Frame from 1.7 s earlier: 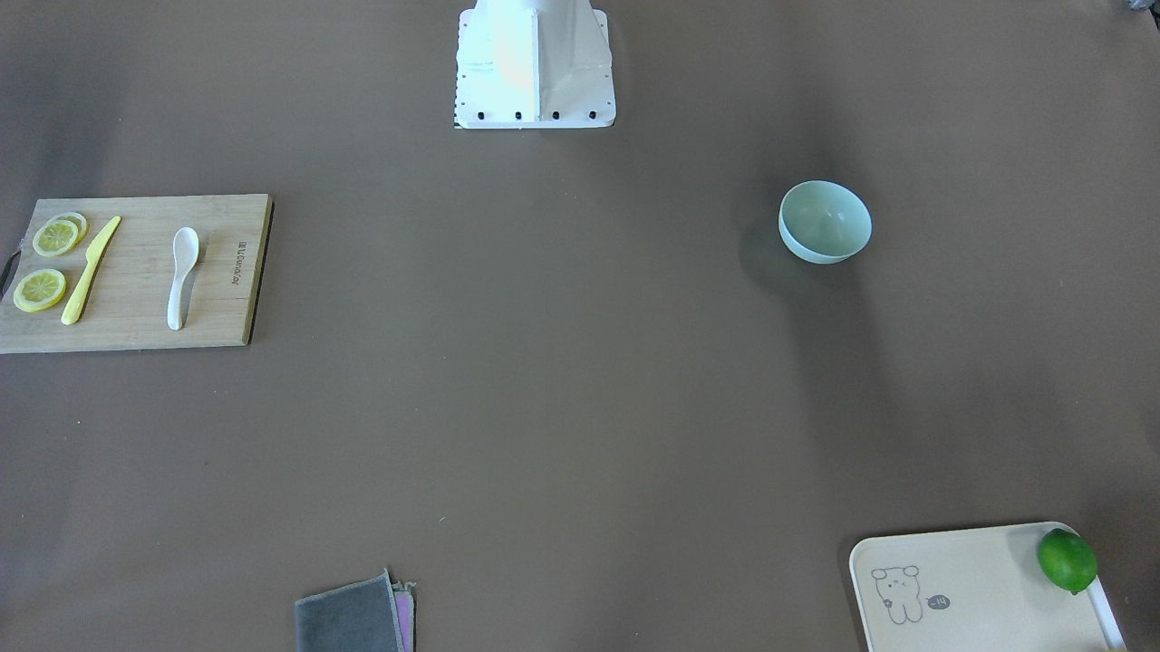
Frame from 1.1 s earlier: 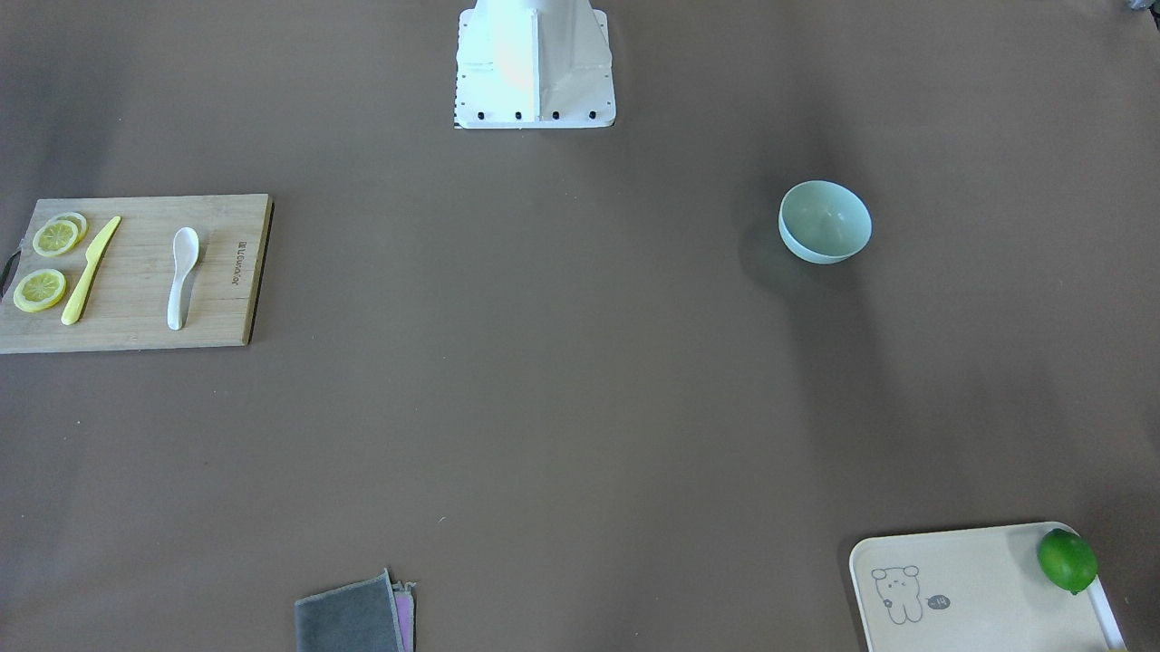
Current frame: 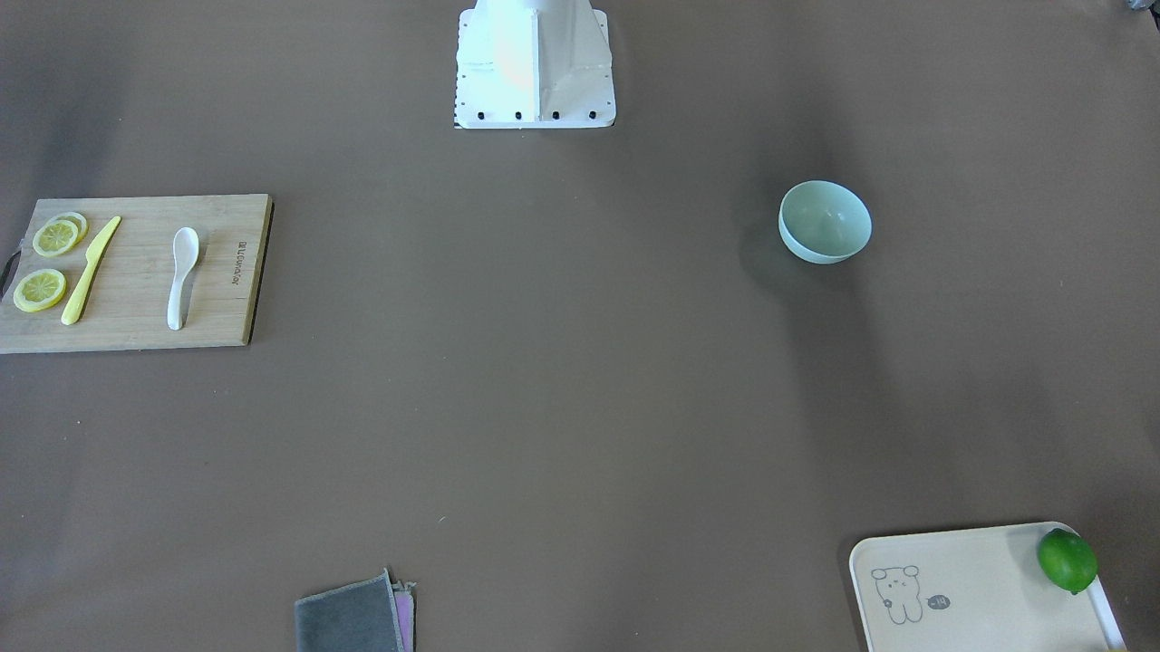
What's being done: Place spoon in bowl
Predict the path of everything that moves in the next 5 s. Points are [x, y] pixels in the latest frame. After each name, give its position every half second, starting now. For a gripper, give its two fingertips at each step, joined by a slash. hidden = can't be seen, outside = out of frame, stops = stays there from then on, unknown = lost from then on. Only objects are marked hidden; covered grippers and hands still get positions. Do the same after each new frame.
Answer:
pale green bowl: [825, 221] [825, 221] [825, 221] [825, 221] [825, 221] [817, 220] [801, 219] [784, 217] [680, 241] [568, 267] [542, 279]
robot's left gripper: outside outside outside [1035, 198]/[977, 200] [913, 219]/[859, 223] [892, 225]/[842, 226] [868, 223]/[841, 223] [834, 221]/[832, 220] [715, 239]/[712, 239] [620, 264]/[617, 264] [589, 280]/[586, 280]
robot's right gripper: outside outside outside outside outside outside outside outside [48, 242]/outside [120, 248]/[48, 259] [155, 261]/[85, 269]

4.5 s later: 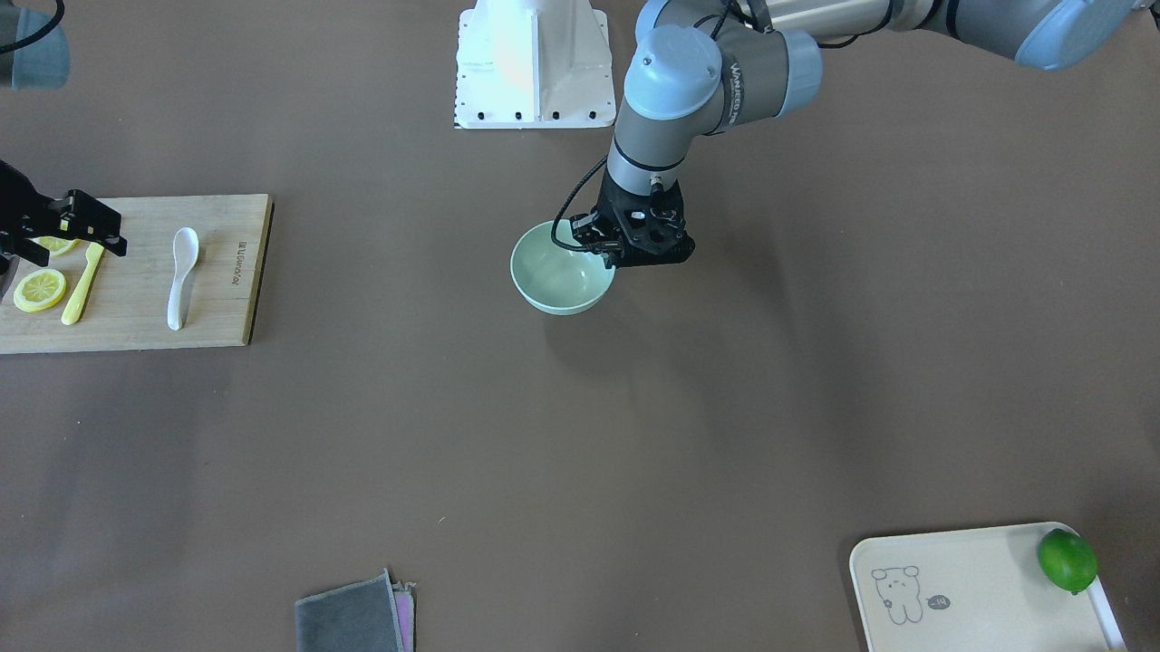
pale green bowl: [562, 268] [541, 280] [525, 287] stops
white spoon: [181, 273] [181, 273] [181, 273] [181, 273] [182, 273] [183, 273] [232, 273] [311, 273] [396, 284] [480, 295] [512, 303]
robot's left gripper: [617, 265]/[614, 265] [588, 280]/[585, 281] [578, 284]/[575, 285] [575, 284]/[573, 284] [575, 284]/[572, 284] [577, 284]/[573, 284] [616, 275]/[567, 276] [755, 282]/[690, 276] [889, 298]/[820, 289] [915, 300]/[845, 290] [917, 300]/[848, 290]
robot's right gripper: [123, 249]/[50, 259] [156, 261]/[87, 270] [172, 276]/[106, 284] [190, 286]/[130, 293] [207, 284]/[154, 290] [193, 287]/[180, 289] [211, 284]/[200, 286] [313, 286]/[301, 288] [467, 290]/[455, 291] [511, 307]/[499, 307] [520, 304]/[506, 304]

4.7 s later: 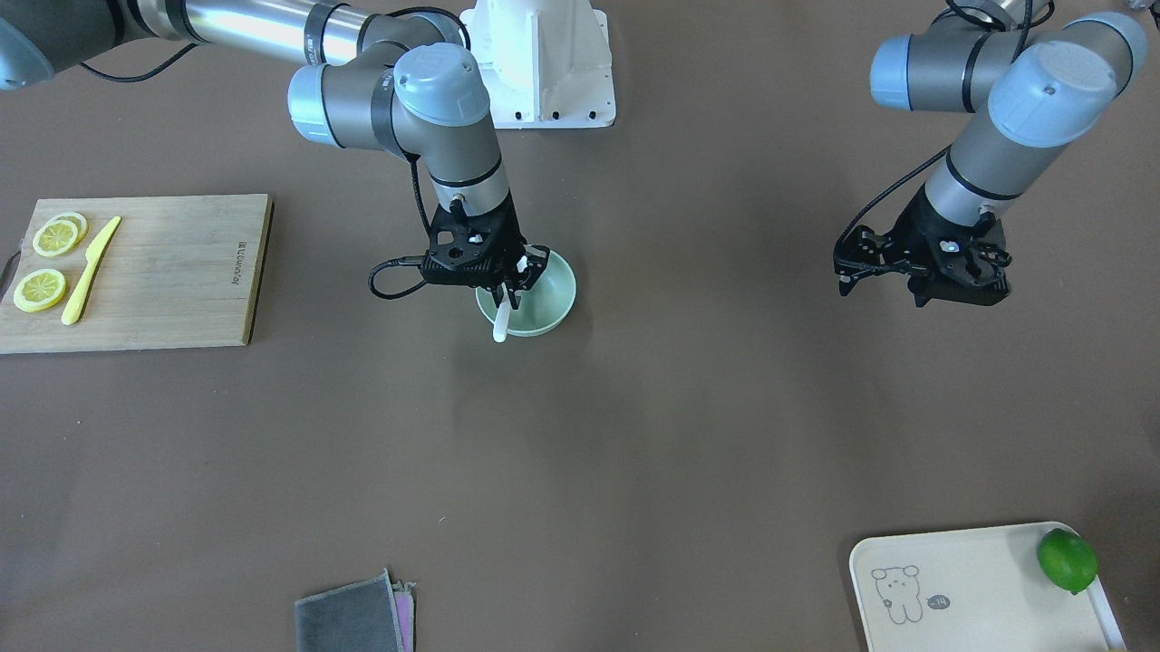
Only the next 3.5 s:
robot's left gripper: [916, 300]/[847, 290] [918, 299]/[849, 289] [976, 301]/[902, 292] [1158, 274]/[1076, 260] outside outside outside outside
robot's right gripper: [516, 306]/[504, 306] [523, 304]/[493, 303] [422, 313]/[354, 311] [187, 297]/[111, 301] outside outside outside outside

